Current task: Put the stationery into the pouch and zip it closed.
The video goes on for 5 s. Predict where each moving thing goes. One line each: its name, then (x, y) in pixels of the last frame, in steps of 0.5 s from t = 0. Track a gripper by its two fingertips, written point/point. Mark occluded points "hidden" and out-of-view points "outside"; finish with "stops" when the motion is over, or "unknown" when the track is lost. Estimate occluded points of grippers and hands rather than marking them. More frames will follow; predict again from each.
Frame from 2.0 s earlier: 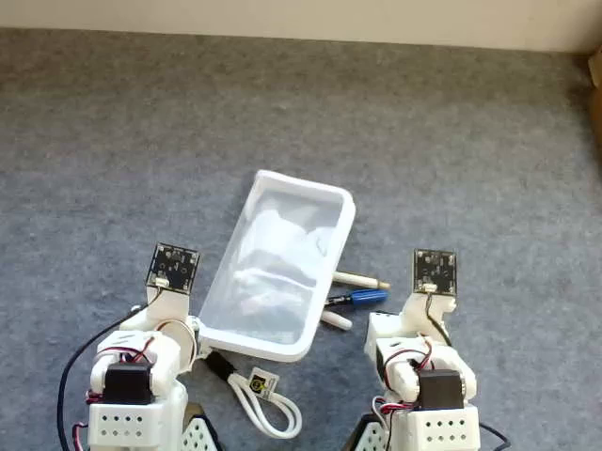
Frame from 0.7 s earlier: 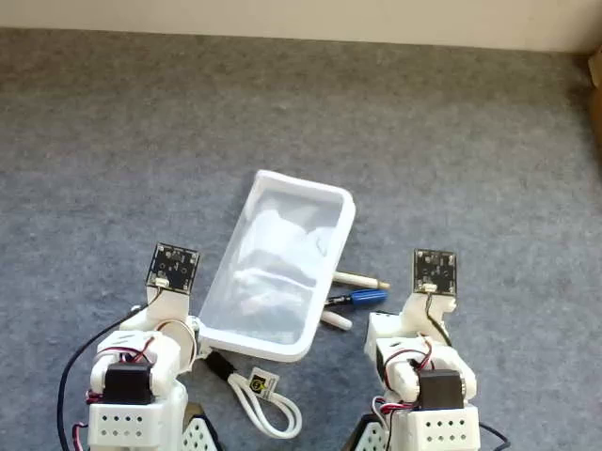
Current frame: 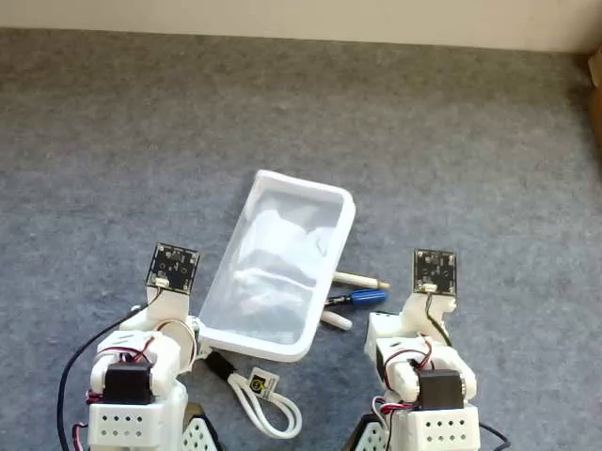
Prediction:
translucent white zipper pouch: (277, 266) (277, 266) (277, 266) (277, 266) (277, 266) (277, 252) (276, 229) (276, 206) (280, 199) stops
right gripper: (406, 321)/(418, 321) (406, 321)/(418, 321) (388, 287)/(397, 284) (353, 277)/(361, 276) (304, 322)/(335, 294) (288, 326)/(328, 286) (295, 303)/(334, 261) (302, 280)/(339, 237) (303, 286)/(339, 243) (268, 311)/(301, 270) (255, 313)/(282, 272)

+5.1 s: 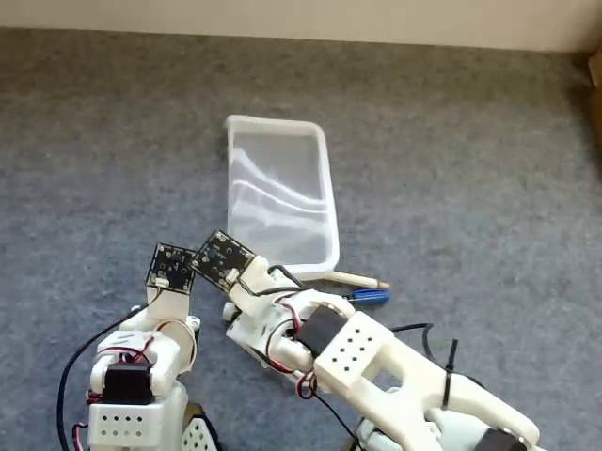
blue and black marker: (326, 302) hidden hidden hidden hidden hidden (327, 326) (325, 322) (325, 322) (325, 322) hidden
green and white glue stick: (262, 319) (259, 323) (257, 326) (257, 328) stops
right gripper: (254, 312)/(279, 272) (256, 318)/(280, 288) (254, 307)/(269, 293) (261, 291)/(271, 283) (275, 296)/(293, 281) (284, 311)/(312, 287) (284, 312)/(314, 287) (280, 307)/(311, 283) (280, 307)/(311, 283) (282, 309)/(311, 285) (288, 312)/(308, 295)

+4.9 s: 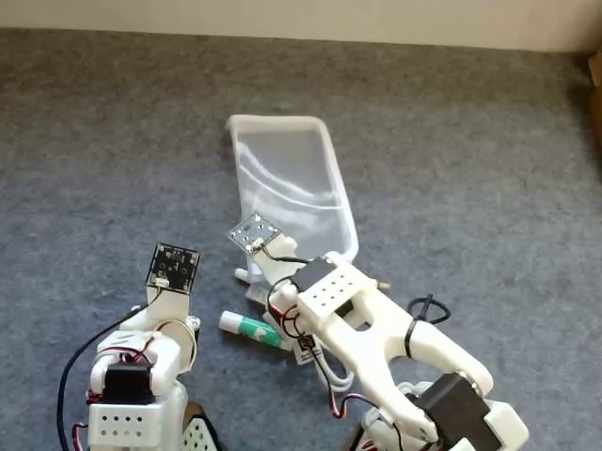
left gripper: (179, 319)/(190, 320) (179, 319)/(190, 320) (179, 319)/(190, 320) (179, 319)/(190, 320) (179, 319)/(190, 320) (179, 319)/(190, 320) (177, 309)/(208, 313) (174, 292)/(237, 300) (170, 275)/(266, 287) (186, 255)/(280, 274) (181, 260)/(275, 277)
right gripper: (287, 314)/(309, 294) (293, 305)/(304, 297) (293, 307)/(302, 300) (287, 295)/(296, 288) (282, 280)/(290, 274) (282, 277)/(291, 271) (281, 278)/(290, 271) (278, 277)/(286, 270) (275, 276)/(283, 270) (280, 286)/(289, 279) (278, 286)/(287, 279)

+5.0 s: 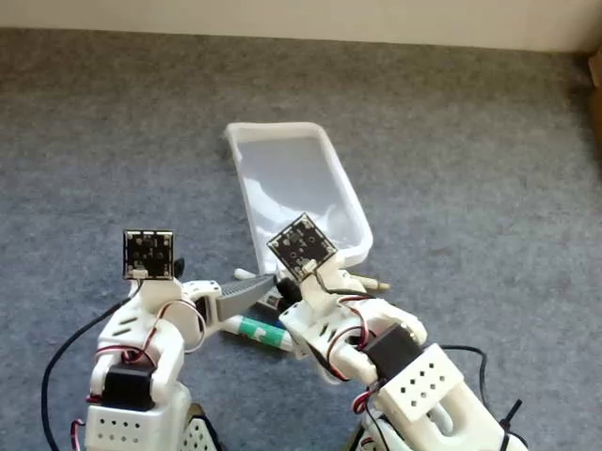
translucent white zipper pouch: (298, 195) (298, 195) (296, 198) (295, 201) (292, 210) (292, 211) (290, 210) (288, 209) (286, 206) (279, 202) (268, 209)
left gripper: (181, 260)/(275, 277) (181, 262)/(273, 279) (182, 263)/(269, 282) (184, 265)/(267, 284) (187, 266)/(251, 275) (186, 282)/(261, 308) (177, 280)/(261, 306) (167, 272)/(257, 292) (155, 258)/(252, 275) (160, 250)/(216, 255) (153, 251)/(187, 251)
right gripper: (278, 286)/(287, 279) (278, 285)/(286, 278) (272, 288)/(280, 281) (269, 291)/(277, 284) (262, 295)/(271, 288) (261, 296)/(269, 289) (261, 297)/(269, 291) (261, 299)/(269, 292) (261, 300)/(269, 293) (264, 292)/(273, 285) (277, 286)/(285, 279)

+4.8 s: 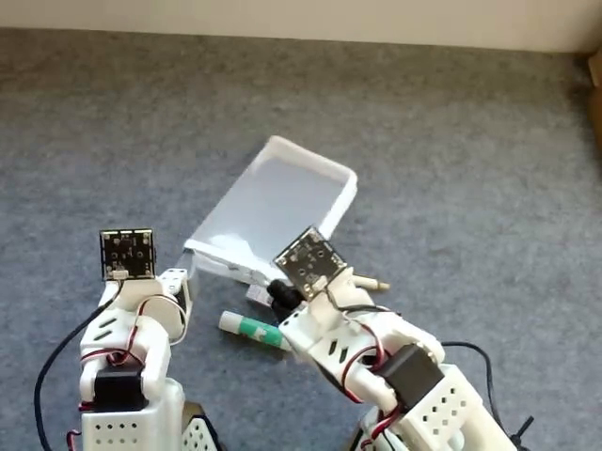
translucent white zipper pouch: (272, 211) (262, 206) (253, 201) (245, 200) (244, 201) (255, 205) (256, 209) (248, 212) (244, 220) (239, 227) (220, 225)
left gripper: (153, 251)/(188, 251) (153, 251)/(185, 250) (152, 251)/(181, 250) (146, 251)/(175, 249) (142, 252)/(175, 251) (151, 256)/(203, 259) (165, 260)/(209, 263) (175, 264)/(188, 264) (171, 264)/(183, 264) (166, 264)/(177, 265) (151, 265)/(161, 265)
right gripper: (270, 288)/(278, 282) (287, 282)/(295, 275) (302, 275)/(310, 268) (311, 269)/(319, 263) (309, 276)/(318, 269) (304, 288)/(312, 281) (300, 296)/(308, 290) (294, 303)/(303, 297) (308, 293)/(331, 281) (322, 283)/(359, 264) (319, 283)/(360, 259)

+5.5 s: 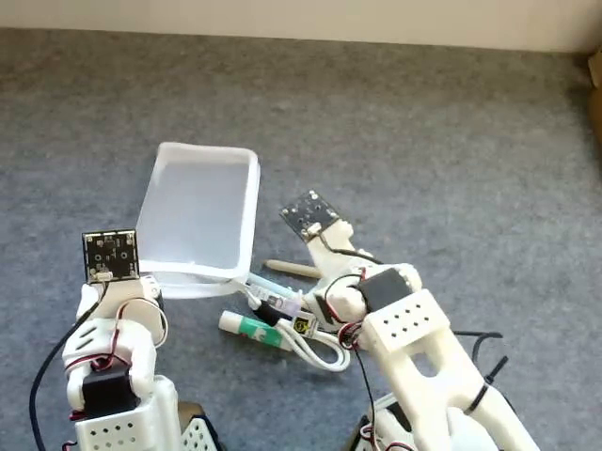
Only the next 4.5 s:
translucent white zipper pouch: (197, 221) (155, 217) (153, 216) (153, 216) (152, 215) (152, 215) (152, 215) (146, 220) (134, 239) (139, 251)
beige pen: (326, 275) (326, 275) (326, 275) hidden hidden hidden (322, 289) (321, 292) hidden (331, 272)
left gripper: (132, 266)/(142, 265) (92, 268)/(102, 265) (91, 268)/(102, 265) (90, 267)/(100, 264) (89, 266)/(100, 263) (89, 266)/(100, 263) (88, 265)/(99, 263) (83, 263)/(93, 260) (71, 262)/(82, 260) (65, 268)/(75, 266)
right gripper: (311, 287)/(354, 256) (290, 292)/(330, 258) (284, 293)/(321, 260) (279, 287)/(311, 257) (278, 285)/(303, 260) (284, 285)/(302, 266) (289, 285)/(298, 273) (292, 281)/(299, 270) (300, 265)/(308, 255) (300, 259)/(308, 249)

